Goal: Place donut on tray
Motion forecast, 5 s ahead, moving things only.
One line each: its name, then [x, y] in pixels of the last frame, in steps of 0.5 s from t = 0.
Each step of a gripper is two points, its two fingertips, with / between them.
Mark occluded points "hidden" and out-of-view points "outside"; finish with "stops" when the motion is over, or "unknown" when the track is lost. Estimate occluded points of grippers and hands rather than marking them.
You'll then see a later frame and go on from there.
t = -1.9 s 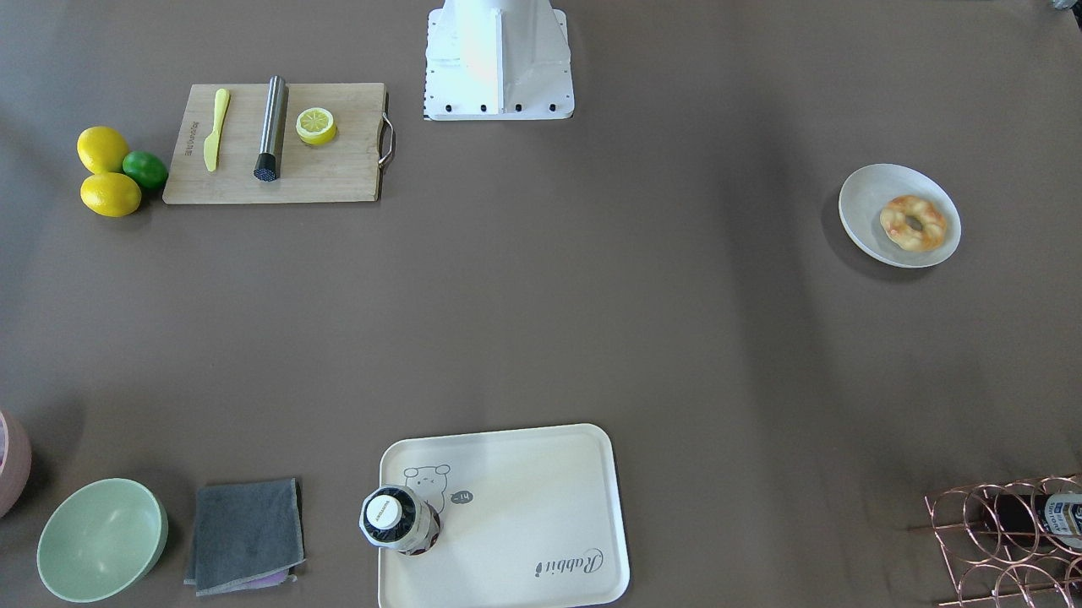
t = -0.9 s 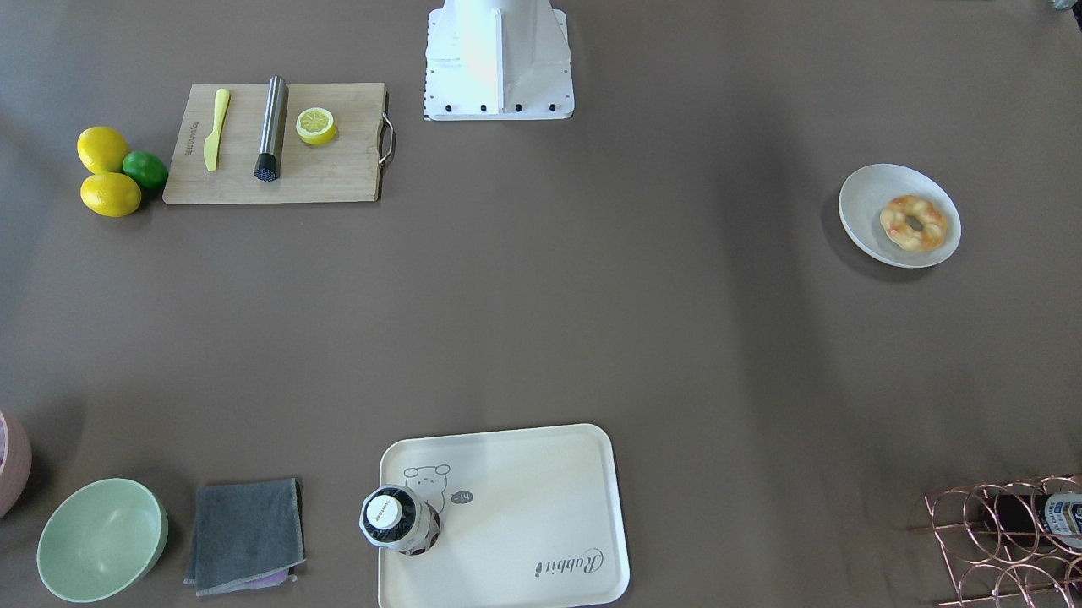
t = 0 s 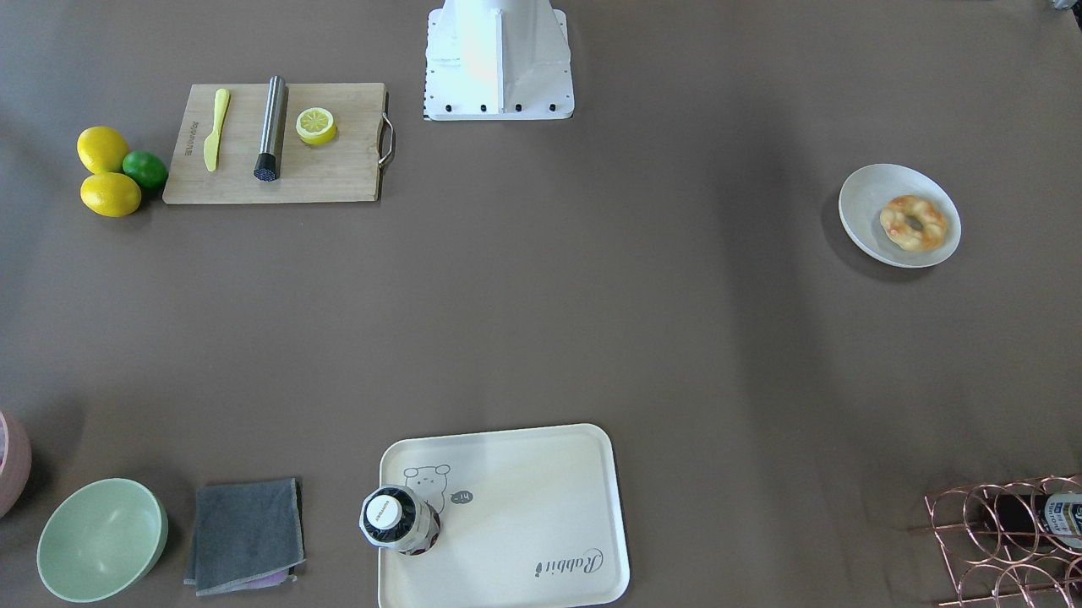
robot's left gripper: outside outside outside outside outside outside/[1080, 202] outside/[1078, 201] outside/[1041, 221] [1054, 245]/[1001, 243] [1024, 244]/[976, 238] [990, 238]/[947, 230]

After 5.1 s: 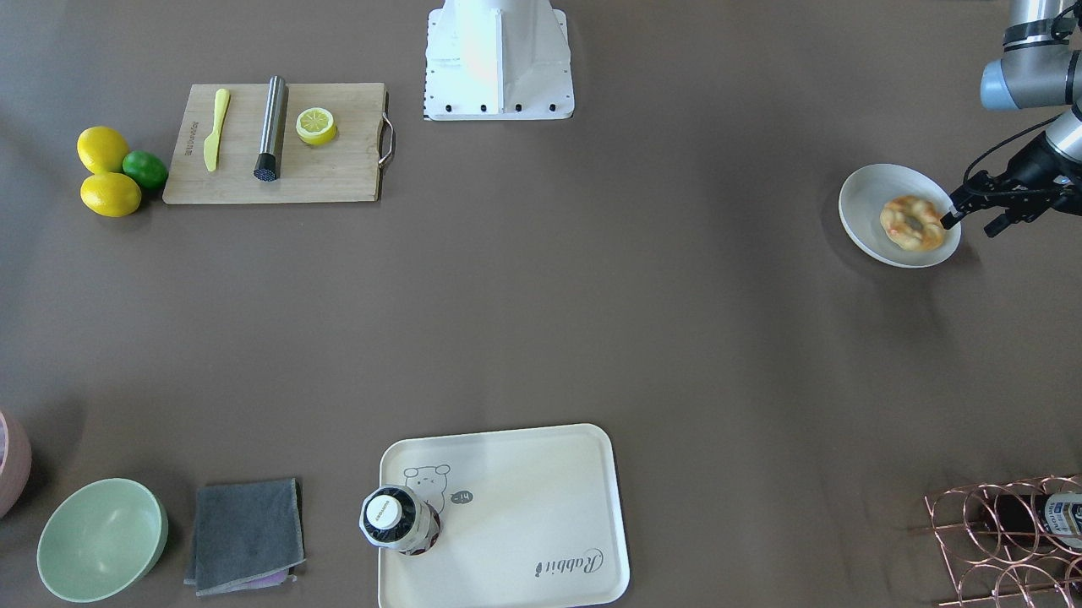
white plate: [899, 216] [899, 216] [900, 216] [900, 218] [901, 219] [891, 230] [869, 253] [829, 287] [722, 369] [635, 423] [583, 477]
golden glazed donut: [915, 223] [915, 223] [915, 223] [915, 224] [916, 226] [906, 238] [884, 263] [847, 296] [745, 375] [660, 424] [609, 479]
robot's left gripper: [989, 237]/[947, 230] [986, 225]/[947, 217] [975, 225]/[950, 219] [969, 228]/[951, 224] [959, 228]/[957, 228] [942, 222]/[941, 222] [918, 272]/[917, 272] [878, 340]/[877, 340] [786, 378]/[784, 379] [699, 400]/[698, 400] [659, 453]/[657, 454]

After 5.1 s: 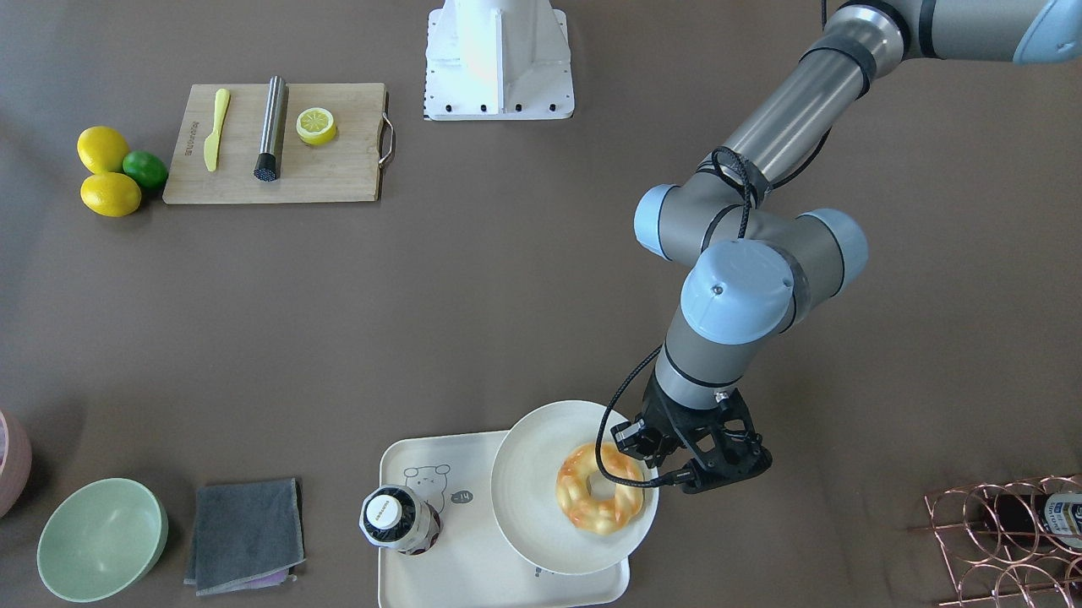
white plate: [575, 486] [556, 510] [550, 515] stops
golden glazed donut: [600, 488] [581, 510] [574, 513] stops
robot's left gripper: [653, 463]/[652, 463] [625, 493]/[624, 494] [617, 497]/[614, 498] [660, 456]/[603, 466] [719, 335]/[652, 346] [866, 253]/[795, 261] [1058, 225]/[979, 230] outside/[1079, 219] outside outside outside

